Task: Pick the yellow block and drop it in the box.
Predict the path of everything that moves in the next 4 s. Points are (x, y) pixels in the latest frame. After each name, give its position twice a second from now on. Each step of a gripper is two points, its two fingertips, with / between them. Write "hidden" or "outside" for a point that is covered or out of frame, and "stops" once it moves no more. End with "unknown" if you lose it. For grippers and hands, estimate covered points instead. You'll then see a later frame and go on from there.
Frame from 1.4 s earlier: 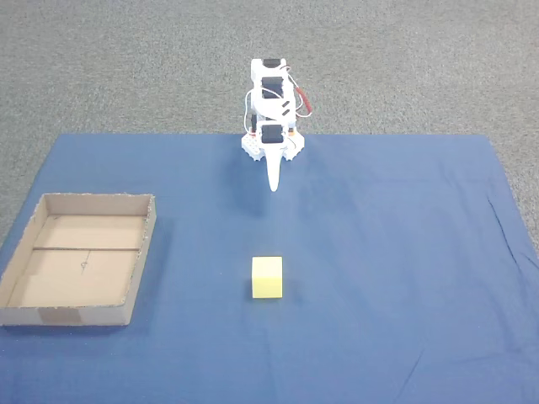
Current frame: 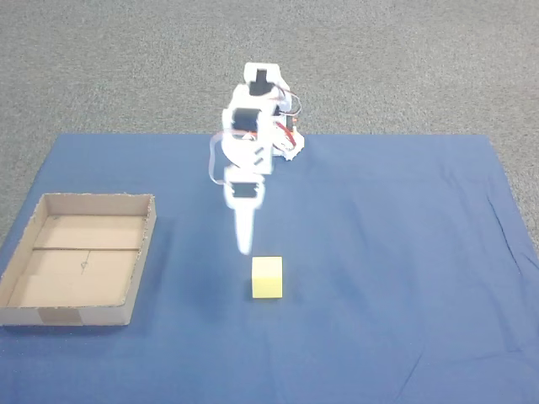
yellow block: (267, 277) (267, 277) (266, 274) (191, 156) (111, 224) (75, 253) stops
white robot gripper: (245, 253)/(245, 247) (272, 277)/(264, 263) (267, 284)/(265, 266) (190, 164)/(195, 153) (104, 219)/(116, 212) (119, 136)/(133, 149) (240, 85)/(243, 96) (274, 170)/(274, 168) (271, 190)/(271, 187)

